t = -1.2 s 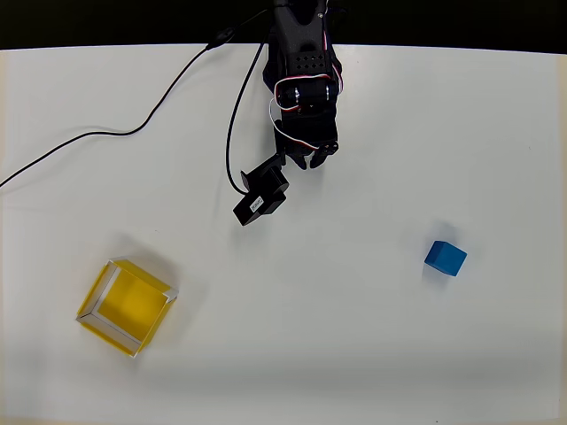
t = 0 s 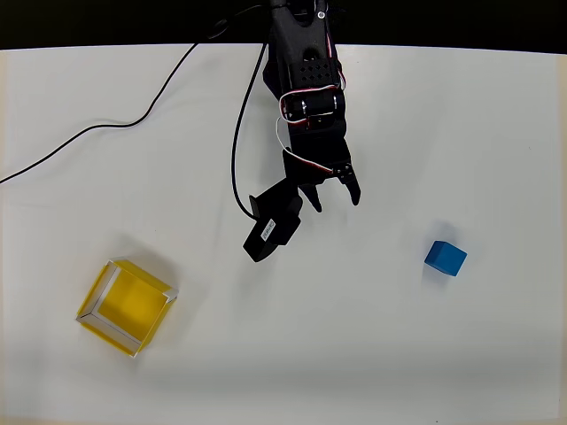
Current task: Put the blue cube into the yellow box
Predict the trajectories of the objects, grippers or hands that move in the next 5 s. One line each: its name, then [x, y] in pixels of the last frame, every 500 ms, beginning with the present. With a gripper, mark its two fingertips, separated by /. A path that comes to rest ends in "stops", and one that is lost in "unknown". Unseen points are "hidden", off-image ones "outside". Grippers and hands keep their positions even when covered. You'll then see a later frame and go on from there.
blue cube: [446, 259] [446, 259] [446, 259] [446, 259] [446, 259] [444, 267] [407, 289] [275, 328] [180, 315] [105, 305] [114, 309]
black robot gripper: [320, 212]/[356, 205] [362, 255]/[409, 228] [408, 268]/[449, 233] [419, 276]/[460, 240] [427, 285]/[466, 249] [438, 284]/[462, 265] [397, 305]/[426, 290] [258, 338]/[292, 344] [162, 319]/[192, 335] [87, 305]/[114, 328] [97, 309]/[123, 330]

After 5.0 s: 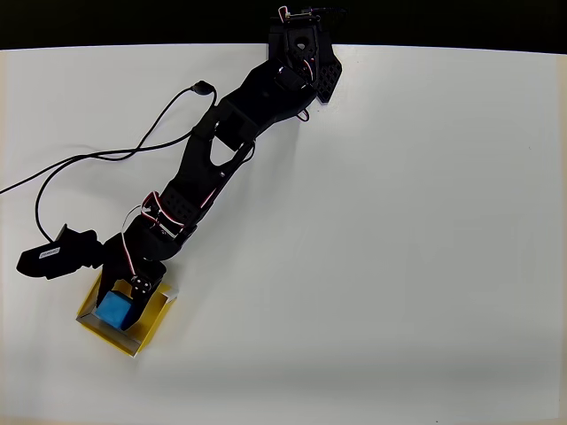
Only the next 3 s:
blue cube: [114, 309] [120, 306] [125, 303] [129, 301] stops
black robot gripper: [97, 309]/[123, 330] [117, 307]/[137, 322] [137, 305]/[152, 313] [180, 293]/[190, 295] [294, 238]/[302, 237] [301, 195]/[309, 194] [300, 175]/[308, 174]

